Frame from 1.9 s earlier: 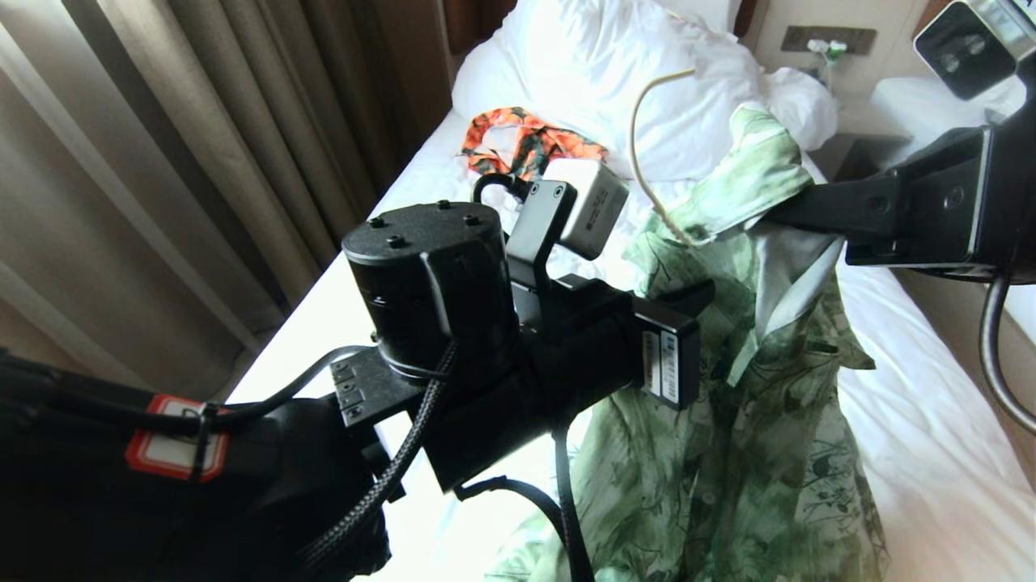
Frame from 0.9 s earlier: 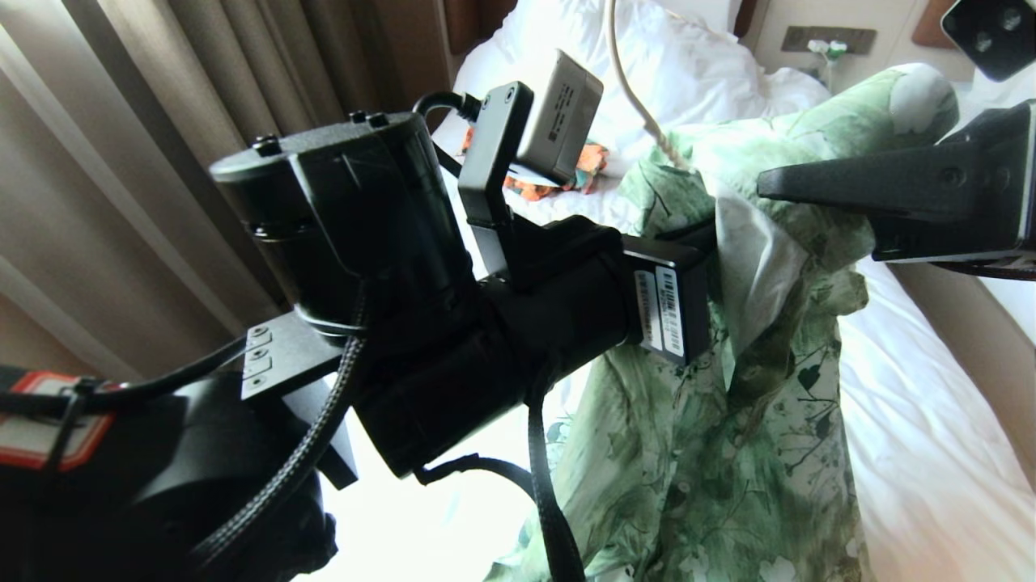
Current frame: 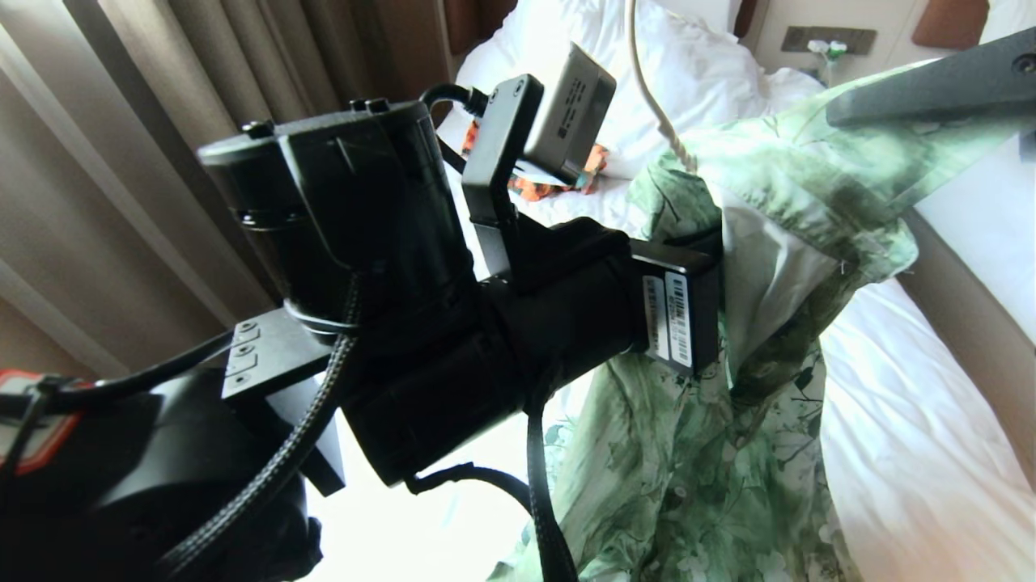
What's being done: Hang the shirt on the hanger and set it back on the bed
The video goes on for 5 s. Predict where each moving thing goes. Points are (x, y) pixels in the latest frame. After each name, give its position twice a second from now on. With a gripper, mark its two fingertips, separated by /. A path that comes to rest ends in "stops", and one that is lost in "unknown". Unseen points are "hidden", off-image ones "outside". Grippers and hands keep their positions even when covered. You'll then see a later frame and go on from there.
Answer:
green floral shirt: (736, 331) (736, 328) (736, 336) (726, 362) (709, 372) (701, 375) (699, 375) (698, 375) (690, 376) (666, 387) (643, 398)
beige wire hanger: (694, 205) (699, 219) (701, 217) (686, 211) (687, 221) (686, 221) (679, 214) (669, 206) stops
robot's left gripper: (717, 232)/(727, 234) (715, 252)/(725, 254) (718, 249)/(728, 251) (707, 249)/(716, 251) (707, 264)/(716, 267) (706, 256)/(715, 259) (703, 250)/(712, 252) (699, 243)/(708, 245) (694, 240)/(704, 242) (685, 240)/(694, 242) (621, 261)/(699, 286)
robot's right gripper: (827, 115)/(828, 117) (846, 85)/(847, 85) (874, 121)/(881, 121) (1011, 262)/(1006, 215) outside/(1033, 150) (844, 174)/(845, 173) (723, 190)/(762, 141) (595, 179)/(671, 117) (583, 163)/(630, 128) (599, 139)/(604, 136) (606, 128)/(611, 125)

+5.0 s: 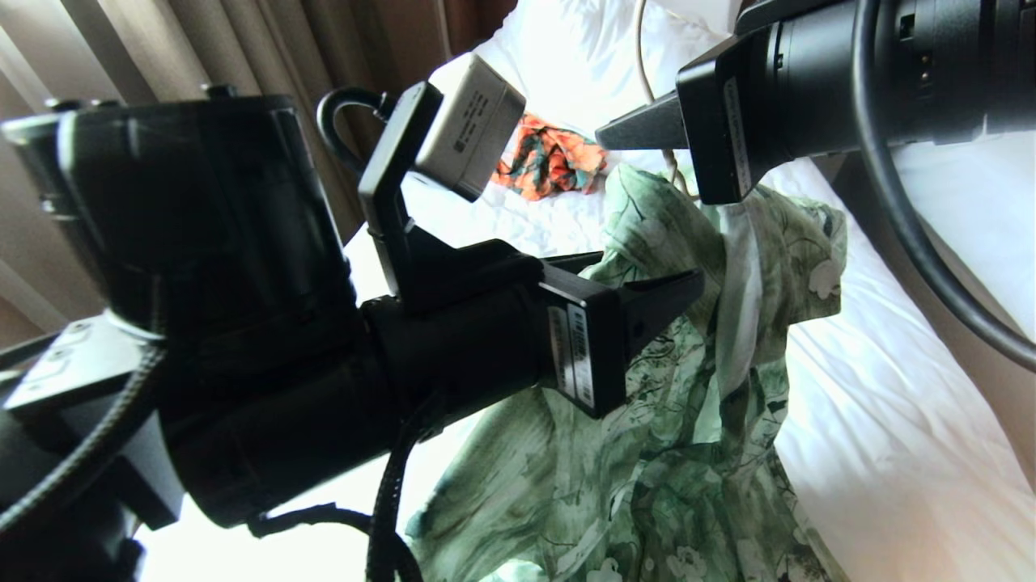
green floral shirt: (643, 398) (624, 397) (605, 396) (604, 396) (617, 395) (618, 373) (624, 348) (631, 322) (620, 313) (626, 304) (617, 299)
beige wire hanger: (667, 207) (665, 205) (664, 204) (668, 205) (703, 210) (713, 188) (717, 165) (720, 144) (717, 137) (724, 126) (715, 120)
robot's left gripper: (621, 261)/(699, 286) (512, 243)/(609, 272) (358, 215)/(446, 229) (234, 266)/(271, 272) (76, 370)/(78, 370) outside outside outside outside outside (60, 486)/(61, 486)
robot's right gripper: (606, 128)/(611, 125) (632, 107)/(638, 103) (640, 102)/(646, 99) (646, 106)/(651, 103) (689, 107)/(694, 105) (710, 80)/(715, 78) (725, 29)/(730, 27) (737, 11)/(742, 9) (737, 3)/(743, 1) outside outside

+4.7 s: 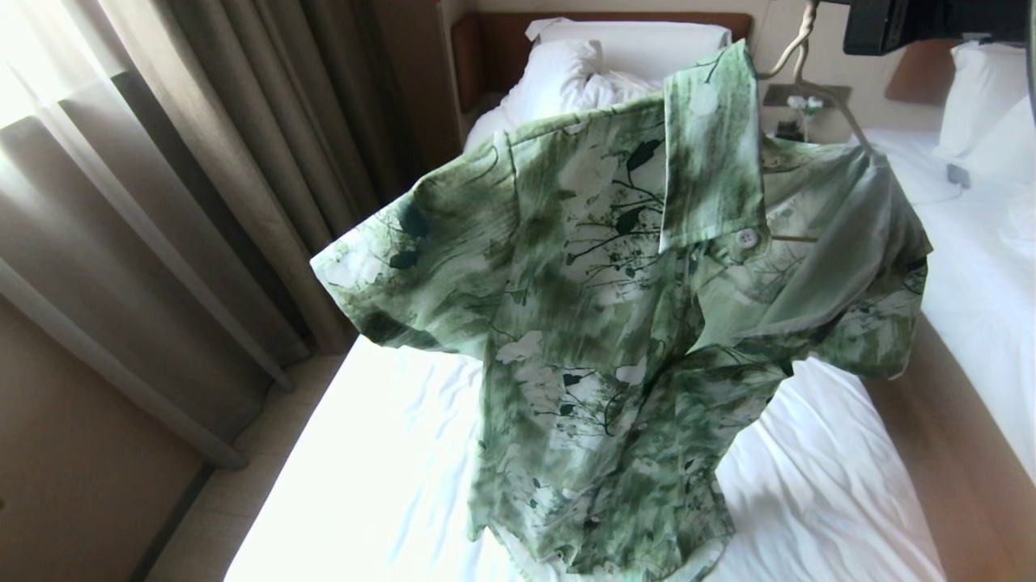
green floral shirt: (631, 302) (604, 298) (585, 329) (586, 341) (580, 343) (580, 344) (580, 344) (580, 346) (570, 349) stops
beige wire hanger: (730, 123) (701, 120) (654, 157) (638, 172) (635, 176) (635, 178) (633, 179) (633, 179) (638, 177) (644, 173) (647, 167)
robot's left gripper: (6, 501)/(7, 501) (86, 444)/(87, 444) (231, 308)/(244, 315) (333, 268)/(376, 295) (316, 243)/(373, 278) (310, 238)/(370, 280) (360, 276)/(416, 322) (383, 287)/(409, 307) (340, 299)/(341, 300) (316, 344)/(317, 345) (301, 360)/(316, 366)
robot's right gripper: outside outside (671, 36)/(676, 35) (650, 60)/(655, 58) (644, 63)/(649, 61) (641, 65)/(646, 64) (641, 69)/(646, 67) (640, 69)/(645, 67) (647, 65)/(652, 64) (656, 58)/(662, 57) (660, 53)/(665, 51)

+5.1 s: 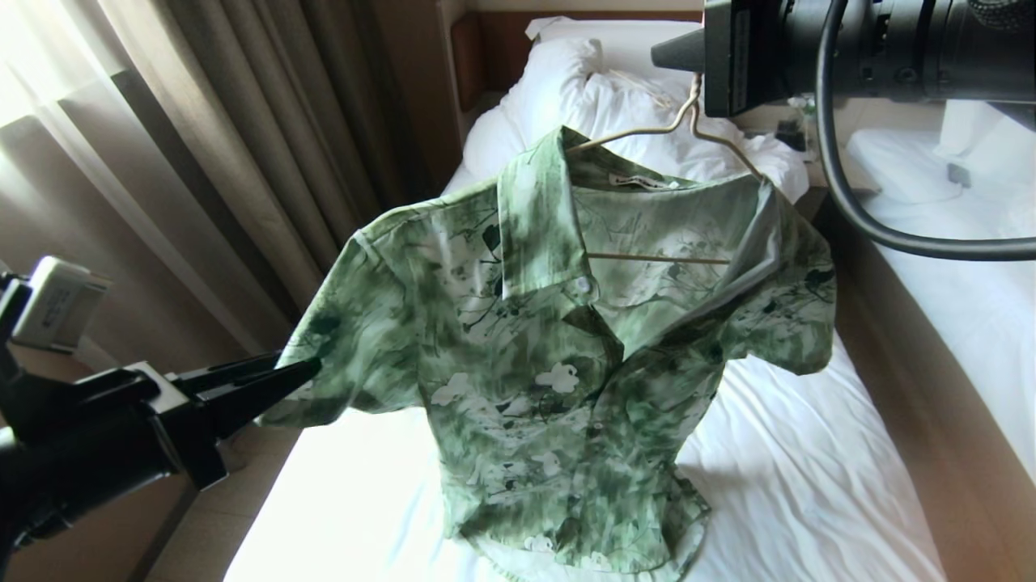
green floral shirt: (565, 349) (579, 345) (592, 336) (603, 324) (604, 304) (612, 279) (625, 263) (628, 259) (629, 260) (627, 262) (613, 275)
beige wire hanger: (647, 167) (651, 162) (664, 152) (679, 137) (692, 110) (697, 86) (711, 73) (715, 73) (717, 74) (714, 78) (694, 98)
robot's left gripper: (297, 358)/(318, 366) (226, 351)/(269, 363) (143, 412)/(144, 412) (46, 508)/(48, 508) outside outside outside outside outside outside outside
robot's right gripper: (660, 52)/(665, 51) (664, 45)/(670, 44) (682, 32)/(688, 31) (704, 7)/(709, 5) outside outside outside outside outside outside outside

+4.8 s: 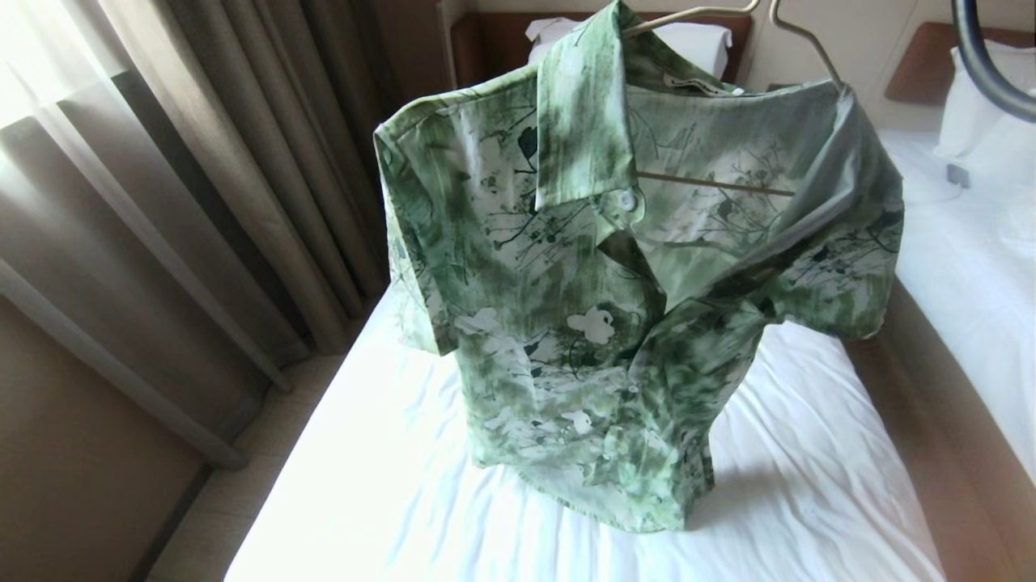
green floral shirt: (623, 265) (597, 289) (544, 328) (519, 349) (516, 357) (515, 356) (515, 352) (516, 348) (517, 344) (504, 343) (496, 340)
beige wire hanger: (709, 82) (671, 120) (589, 178) (550, 206) (541, 213) (540, 212) (542, 208) (546, 205) (552, 201) (561, 197) (578, 201)
robot's left gripper: outside (85, 556)/(86, 557) (174, 388)/(174, 389) (298, 341)/(298, 341) (392, 328)/(409, 325) (402, 314)/(432, 308) (421, 293)/(458, 286) (434, 276)/(476, 266) (448, 260)/(451, 259) (355, 251)/(355, 251) (245, 269)/(246, 269)
robot's right gripper: outside outside (592, 60)/(597, 59) (541, 110)/(547, 109) (538, 110)/(543, 109) (540, 105)/(545, 104) (541, 102)/(546, 101) (542, 102)/(548, 101) (546, 101)/(552, 100) (576, 99)/(582, 98) (604, 110)/(609, 109)

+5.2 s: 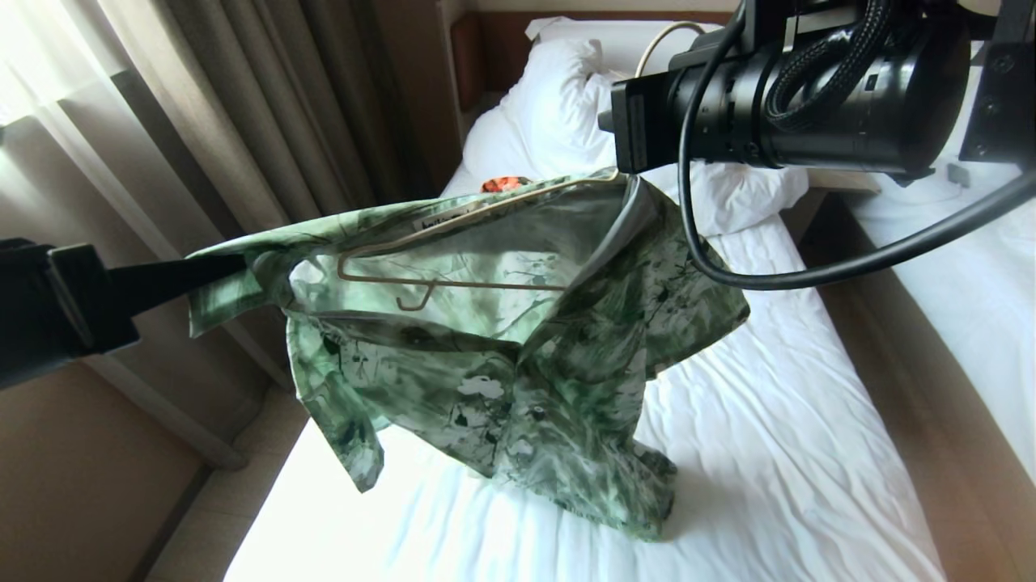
green floral shirt: (500, 336) (602, 374) (628, 421) (628, 464) stops
beige wire hanger: (586, 205) (581, 221) (592, 278) (639, 363) (659, 433) (657, 458) (647, 468) stops
robot's left gripper: (245, 268)/(246, 268) (253, 283)/(284, 278) (231, 348)/(232, 348) (198, 416)/(199, 416) (165, 472)/(167, 472) (116, 519)/(118, 519) (65, 530)/(66, 530) outside outside outside outside
robot's right gripper: (608, 117)/(613, 116) (601, 134)/(605, 133) (599, 177)/(603, 177) (673, 320)/(676, 319) (669, 373)/(673, 372) (656, 401)/(686, 392) (690, 400)/(713, 393) (803, 334)/(804, 334) outside outside outside

